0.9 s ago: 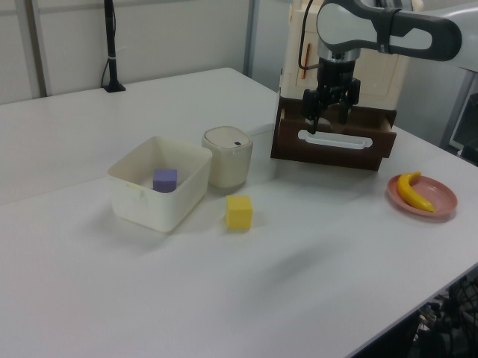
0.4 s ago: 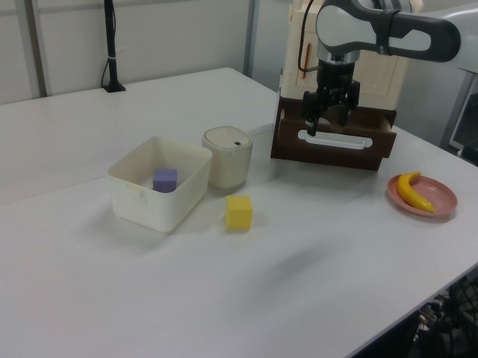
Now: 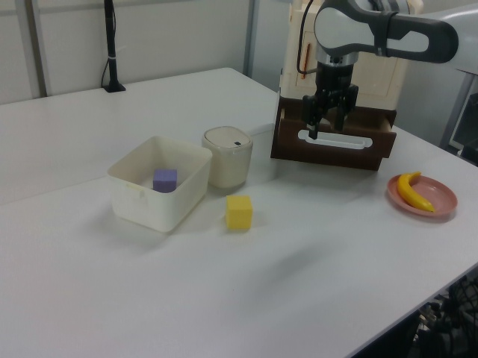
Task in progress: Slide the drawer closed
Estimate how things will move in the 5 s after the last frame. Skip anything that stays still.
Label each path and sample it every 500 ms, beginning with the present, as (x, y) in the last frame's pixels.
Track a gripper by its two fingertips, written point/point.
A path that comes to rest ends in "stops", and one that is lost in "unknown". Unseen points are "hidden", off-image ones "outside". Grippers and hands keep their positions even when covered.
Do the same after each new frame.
brown drawer with white handle: (336, 132) (336, 132) (336, 132) (336, 132) (336, 132) (336, 125) (336, 119) stops
gripper: (338, 129)/(314, 137) (326, 139)/(326, 139) (322, 150)/(322, 150) (313, 162)/(313, 162) (324, 161)/(323, 162) (336, 146)/(336, 146) (338, 138)/(337, 138) (336, 135)/(336, 135) (327, 132)/(326, 132) (307, 131)/(306, 131) (306, 125)/(303, 126)

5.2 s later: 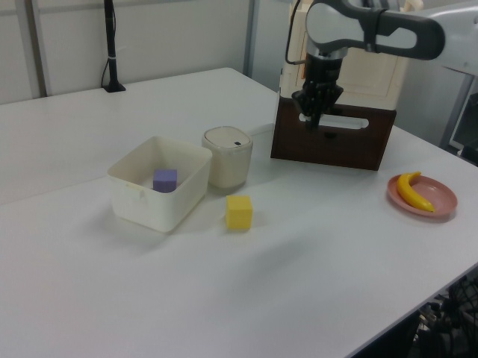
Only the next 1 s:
gripper: (314, 127)/(309, 128) (338, 116)/(312, 124) (339, 115)/(311, 124)

